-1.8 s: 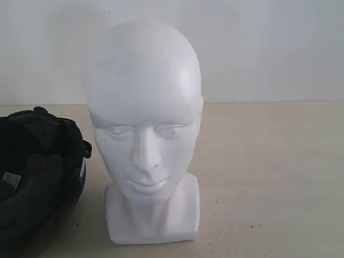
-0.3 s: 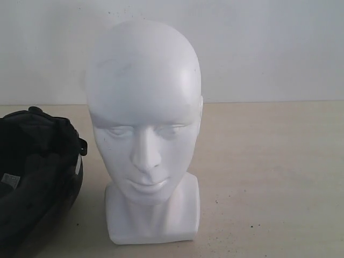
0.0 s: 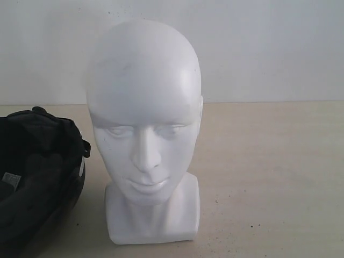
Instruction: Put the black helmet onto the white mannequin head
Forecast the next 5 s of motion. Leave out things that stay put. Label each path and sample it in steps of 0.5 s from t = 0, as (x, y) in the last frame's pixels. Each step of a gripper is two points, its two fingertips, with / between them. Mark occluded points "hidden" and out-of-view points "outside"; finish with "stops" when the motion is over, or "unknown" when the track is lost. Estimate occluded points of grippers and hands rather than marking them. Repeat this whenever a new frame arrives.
left gripper: outside outside outside outside outside outside outside (60, 164)/(38, 169) (71, 175)/(47, 179) (69, 182)/(48, 184) (80, 189)/(61, 187)

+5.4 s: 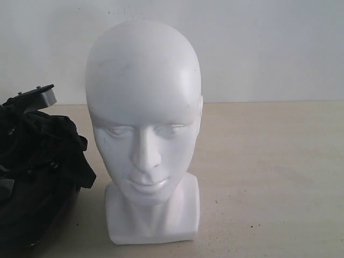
black helmet with tinted visor: (28, 178) (27, 178) (27, 179) (26, 180) (25, 180) (11, 182) (5, 183) (5, 181) (16, 160) hidden hidden
left gripper: (90, 183)/(67, 180) (91, 180)/(68, 178) (93, 183)/(70, 180) (97, 194)/(73, 185) (85, 187)/(78, 167) (58, 178)/(45, 172) (48, 173)/(32, 175) (49, 169)/(32, 172) (46, 145)/(38, 134) outside outside

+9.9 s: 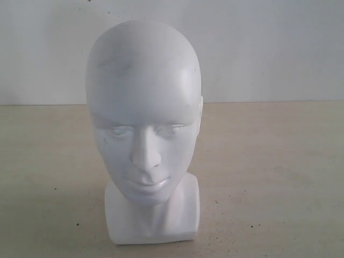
black helmet with tinted visor: hidden (202, 3) (212, 11) (226, 21) (236, 30) (236, 30) (231, 33) (219, 32) (203, 37) (188, 45) (174, 56)
left gripper: outside outside outside outside outside outside outside outside (94, 3)/(86, 8) (99, 5)/(91, 13) (103, 17)/(96, 28)

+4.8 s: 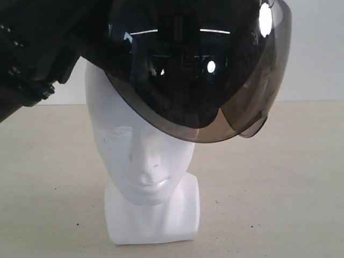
black helmet with tinted visor: (180, 51) (164, 64) (156, 69) (156, 70) (162, 75) stops
left gripper: (105, 8)/(97, 19) (99, 30)/(94, 43) (90, 63)/(90, 77) (81, 89)/(83, 101) (60, 83)/(69, 99) (54, 91)/(67, 109) outside (62, 60)/(64, 74) (73, 60)/(73, 80) (64, 73)/(67, 89) (45, 71)/(47, 86)

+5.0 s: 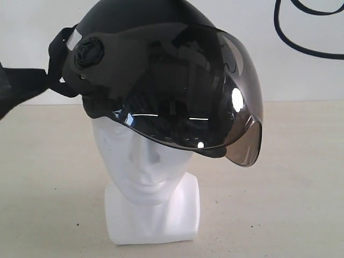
black helmet with tinted visor: (162, 77) (162, 77) (162, 77) (162, 77) (162, 77) (158, 79) (155, 81) (154, 82) (157, 83) (159, 84) (155, 87)
left gripper: (45, 71)/(47, 86) (57, 63)/(56, 78) (57, 59)/(66, 79) (50, 58)/(77, 85) (43, 56)/(89, 90) (61, 73)/(102, 101) (78, 90)/(115, 112) (88, 98)/(122, 119) (85, 93)/(122, 120) (82, 88)/(121, 121) (75, 81)/(113, 125)
right gripper: outside outside outside outside outside outside outside outside outside (216, 13)/(224, 30) (223, 13)/(231, 29)

